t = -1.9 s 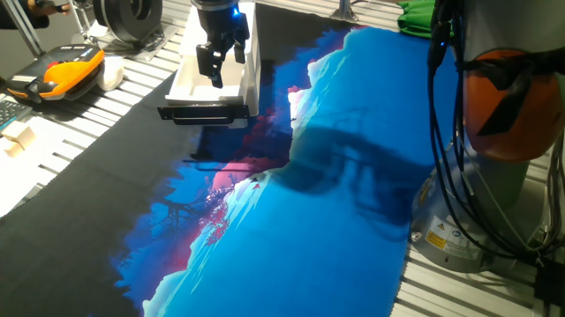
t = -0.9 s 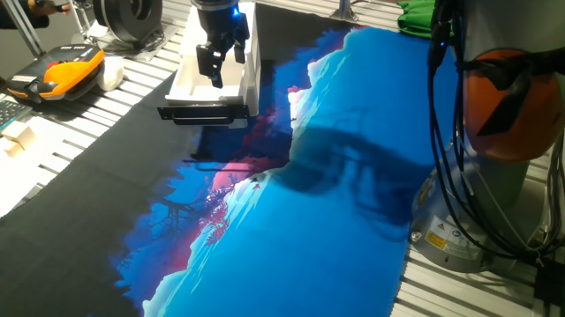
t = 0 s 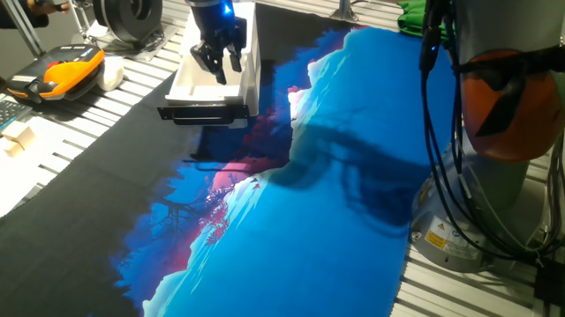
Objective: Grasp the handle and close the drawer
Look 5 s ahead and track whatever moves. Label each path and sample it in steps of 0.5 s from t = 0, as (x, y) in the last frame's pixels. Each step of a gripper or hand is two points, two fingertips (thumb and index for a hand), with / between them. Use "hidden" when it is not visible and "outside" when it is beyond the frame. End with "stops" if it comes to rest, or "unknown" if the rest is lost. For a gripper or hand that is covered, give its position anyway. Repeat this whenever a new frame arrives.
operator's hand: (58, 4)/(69, 8) (58, 4)/(68, 7) (58, 4)/(68, 7) (55, 4)/(66, 7) (49, 4)/(61, 8) (45, 4)/(56, 9) (41, 4)/(52, 11) (41, 4)/(51, 11) (41, 6)/(52, 13) stops
gripper: (223, 83)/(235, 73) (228, 79)/(230, 78) (228, 78)/(228, 78) (225, 78)/(225, 78) (215, 81)/(215, 81) (200, 86)/(200, 86) (194, 91)/(194, 91) (193, 92)/(193, 92) (193, 97)/(193, 97) stops

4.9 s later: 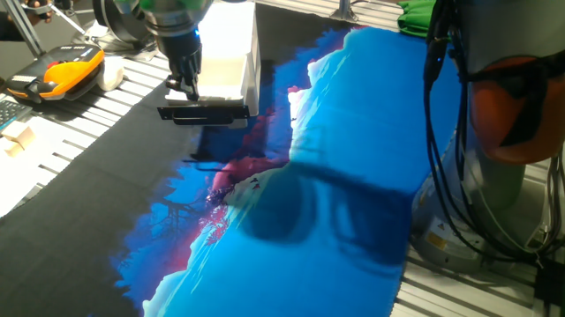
gripper: (193, 99)/(193, 99) (193, 100)/(193, 100) (193, 100)/(193, 100) (193, 103)/(194, 100) (193, 106)/(194, 103) (194, 108)/(195, 104) (195, 110)/(196, 107) (198, 111)/(199, 108) stops

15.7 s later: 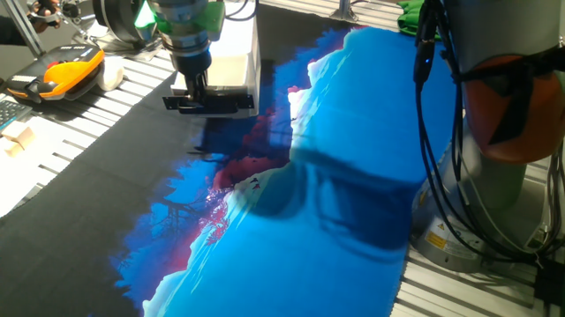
white drawer with black handle: (214, 77) (215, 75) (216, 73) (217, 71) (218, 69) (220, 67) (221, 65) (222, 63) (224, 63) stops
gripper: (203, 112)/(203, 110) (205, 108)/(205, 106) (206, 105)/(206, 104) (208, 103)/(208, 101) (210, 99)/(210, 98) (212, 99)/(213, 97) (213, 93)/(213, 92) stops

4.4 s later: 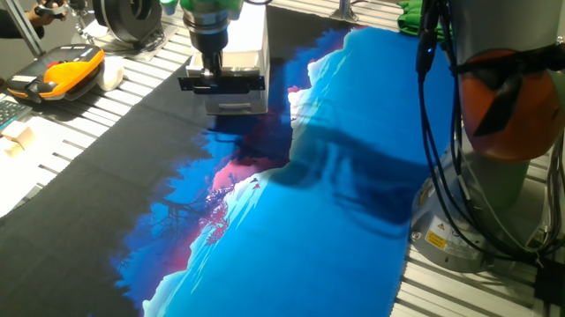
gripper: (216, 92)/(217, 90) (216, 93)/(217, 91) (216, 94)/(217, 92) (216, 92)/(216, 90) (218, 92)/(218, 91) (219, 92)/(219, 90) (219, 88)/(220, 87) (220, 87)/(220, 85) (221, 86)/(222, 84) (224, 85)/(224, 83) (225, 82)/(226, 81)

